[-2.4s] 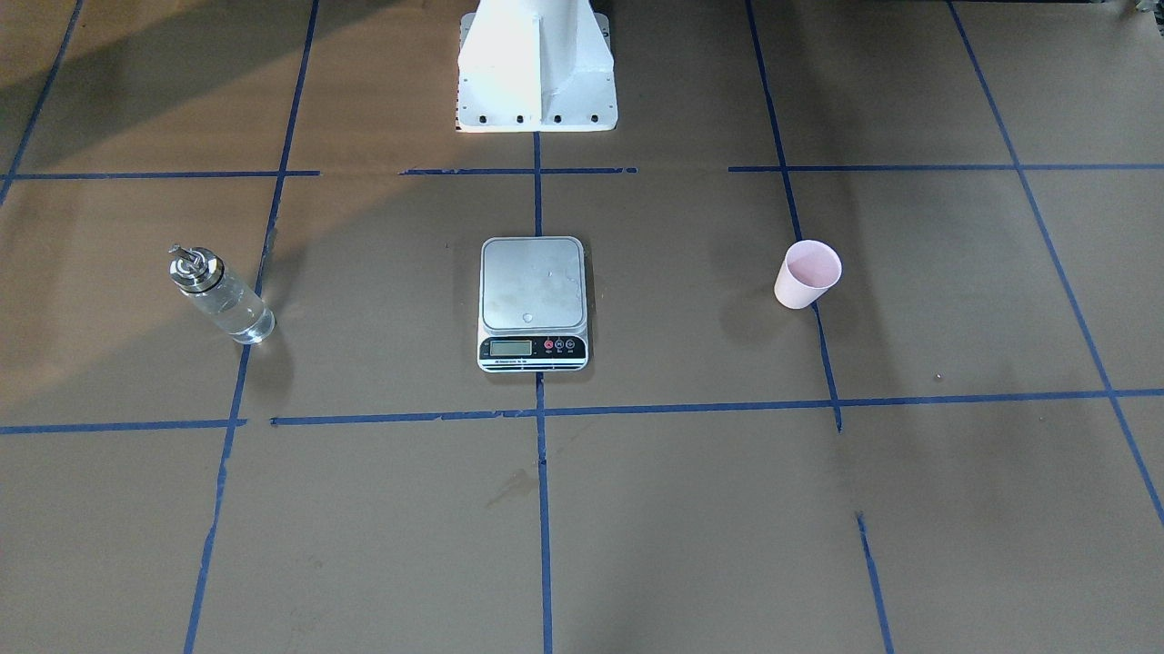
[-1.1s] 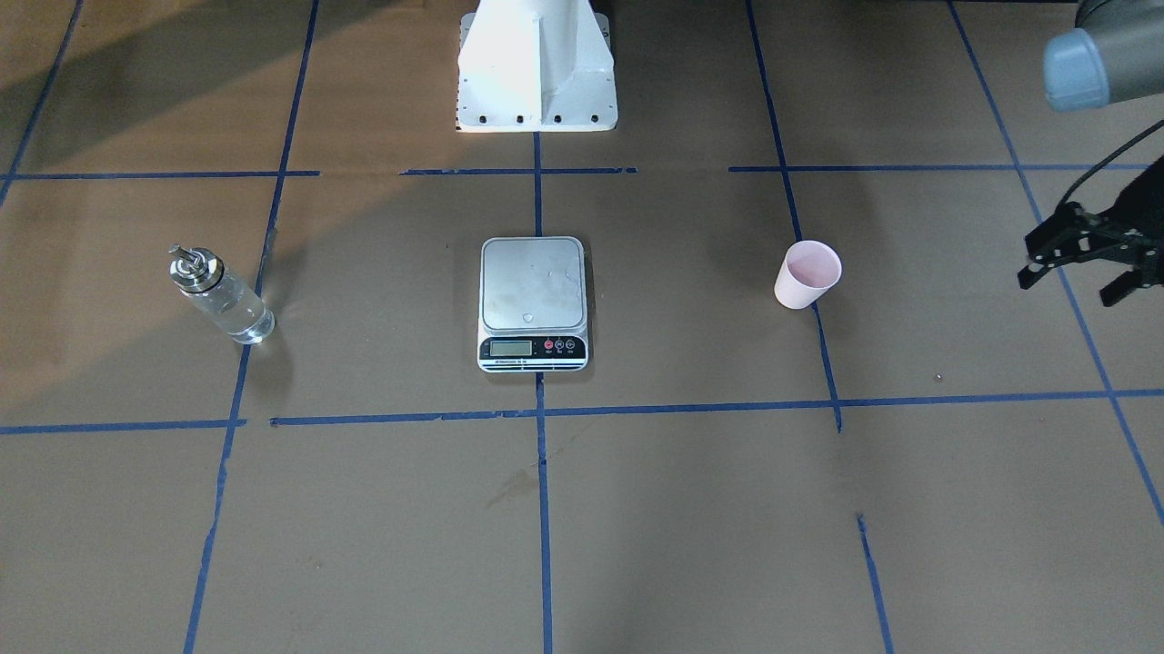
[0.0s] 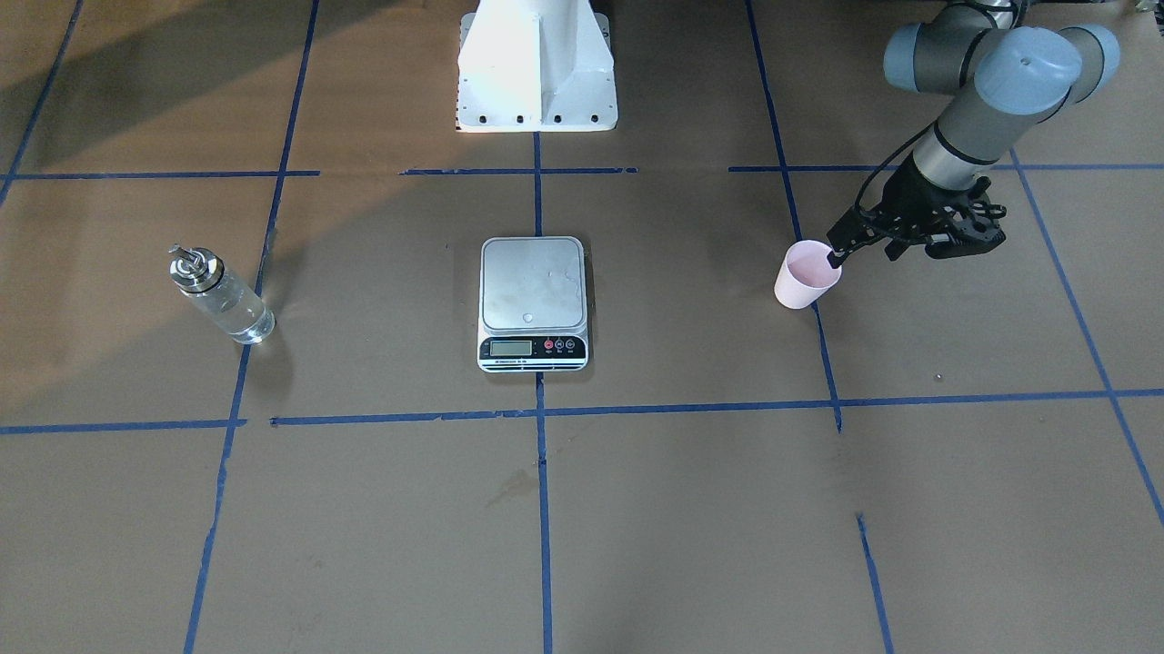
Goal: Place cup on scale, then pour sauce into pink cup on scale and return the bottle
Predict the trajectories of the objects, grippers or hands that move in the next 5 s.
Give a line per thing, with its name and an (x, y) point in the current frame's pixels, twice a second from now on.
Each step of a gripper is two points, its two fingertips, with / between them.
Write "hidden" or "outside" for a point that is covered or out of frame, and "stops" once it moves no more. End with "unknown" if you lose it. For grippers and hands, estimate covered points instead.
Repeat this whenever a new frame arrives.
pink cup: (807, 274) (807, 274) (782, 268) (752, 260) (722, 253) (648, 261) (575, 269) (533, 274) stops
robot's left gripper: (886, 258)/(832, 264) (864, 256)/(810, 261) (842, 263)/(809, 266) (824, 261)/(823, 261) (749, 246)/(747, 246) (587, 236)/(585, 237) (552, 251)/(551, 252) (564, 251)/(541, 261) (601, 210)/(537, 228) (692, 227)/(620, 239) (818, 248)/(741, 255)
robot's right gripper: outside outside outside outside outside outside outside outside outside (18, 156)/outside (177, 139)/(104, 144)

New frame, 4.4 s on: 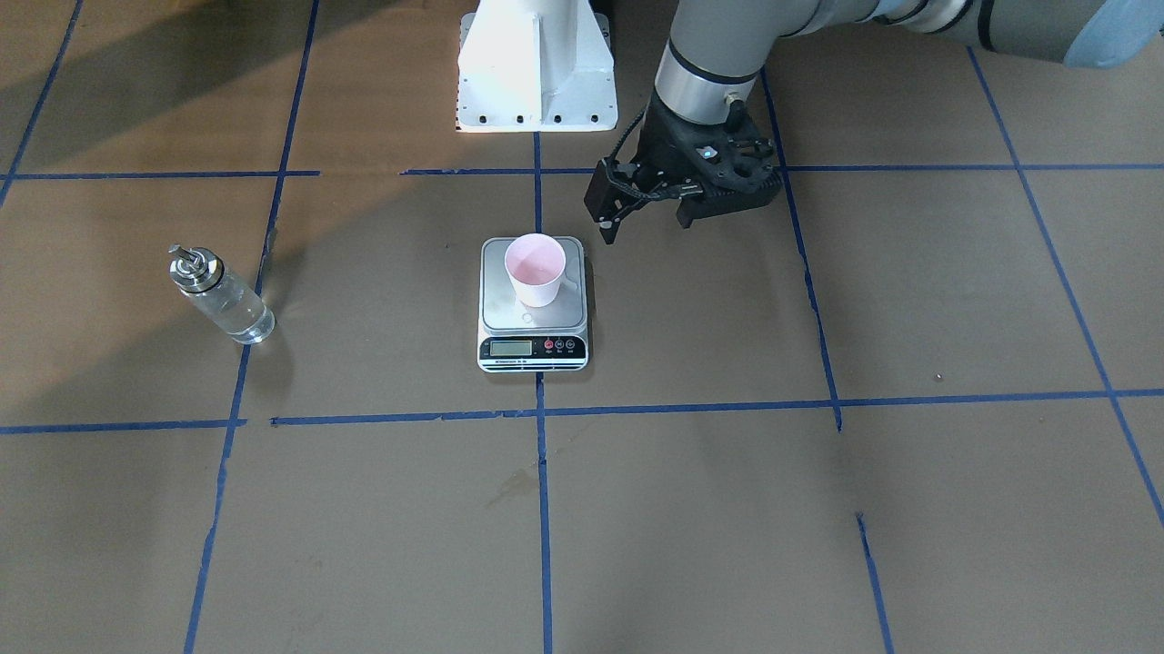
clear glass bottle with metal spout: (224, 298) (224, 298) (224, 298) (224, 298) (224, 298) (224, 298) (224, 298) (230, 296) (246, 291) (261, 286) (292, 277)
robot's left gripper: (676, 223)/(606, 236) (800, 245)/(724, 252) (926, 270)/(844, 275) (997, 275)/(912, 276) (1006, 277)/(921, 278) (1007, 279)/(922, 280) (1006, 279)/(922, 280) (1007, 279)/(923, 281) (1002, 279)/(918, 280) (1008, 278)/(923, 279) (1104, 285)/(1010, 277)
robot's right gripper: outside (158, 132)/(84, 139) (250, 186)/(176, 184) (262, 241)/(189, 238) (257, 271)/(184, 267) (267, 284)/(196, 280) (256, 300)/(182, 294) (265, 319)/(192, 313) (255, 328)/(202, 326) (270, 316)/(213, 318) (323, 302)/(265, 305)

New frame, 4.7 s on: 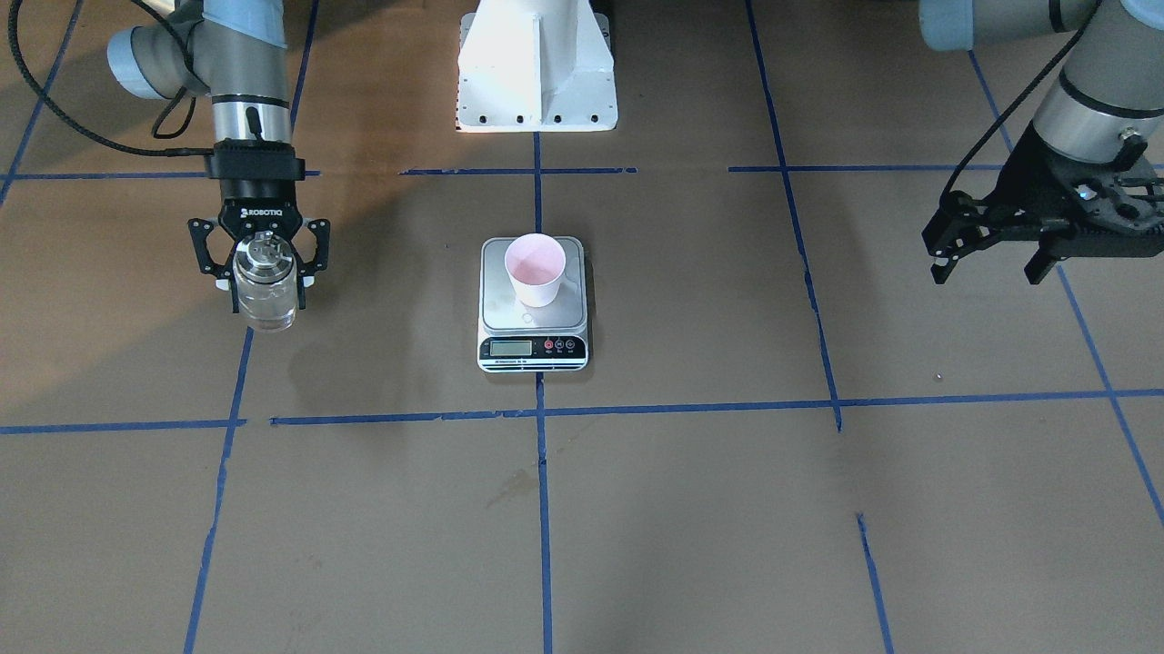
clear glass bottle with metal spout: (267, 283) (311, 272) (354, 260) (391, 251) (395, 251) (398, 251) (401, 255) (404, 260) (383, 269) (342, 283) (302, 296)
robot's left gripper: (1025, 279)/(939, 278) outside/(1074, 282) outside/(1154, 297) outside/(1162, 304) outside/(1162, 305) outside/(1162, 305) outside/(1162, 305) outside outside outside outside
robot's right gripper: (293, 309)/(235, 312) (337, 298)/(282, 297) (383, 277)/(352, 263) (387, 282)/(376, 264) (382, 286)/(385, 268) (382, 281)/(398, 263) (388, 281)/(400, 261) (398, 292)/(390, 274) (419, 291)/(389, 279) (392, 298)/(343, 298) (338, 320)/(285, 326)

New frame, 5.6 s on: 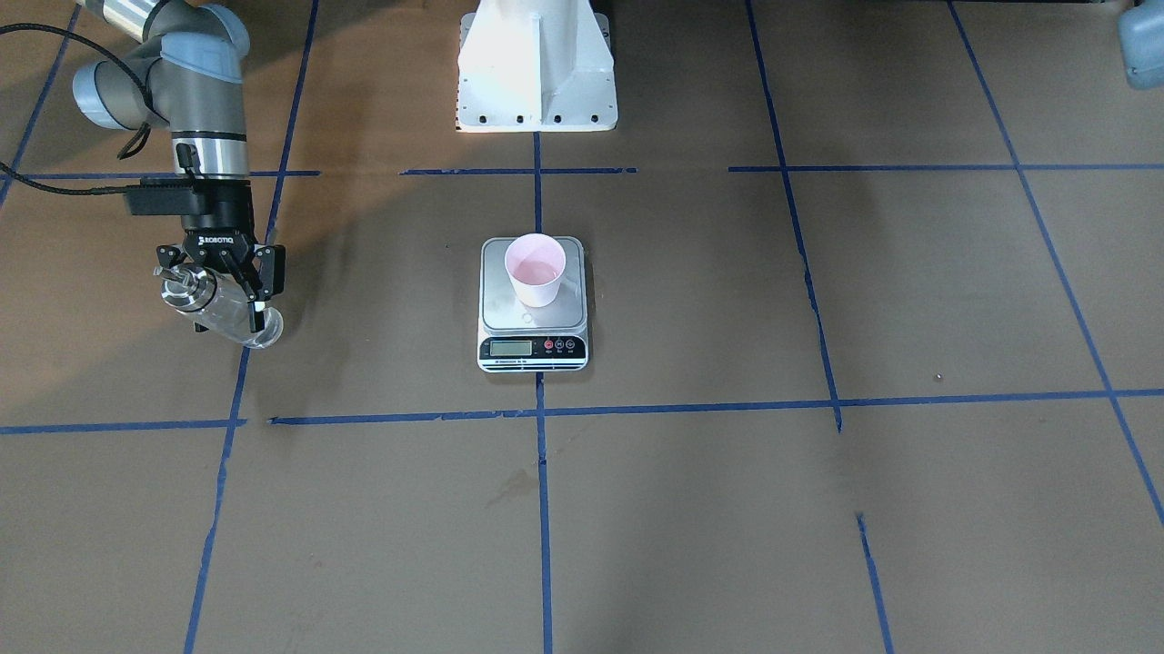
robot's right gripper: (254, 331)/(206, 331) (221, 342)/(171, 339) (227, 347)/(177, 343) (239, 341)/(190, 338) (255, 333)/(188, 329) (264, 309)/(196, 306) (256, 241)/(185, 232) (157, 193)/(71, 193) outside outside outside

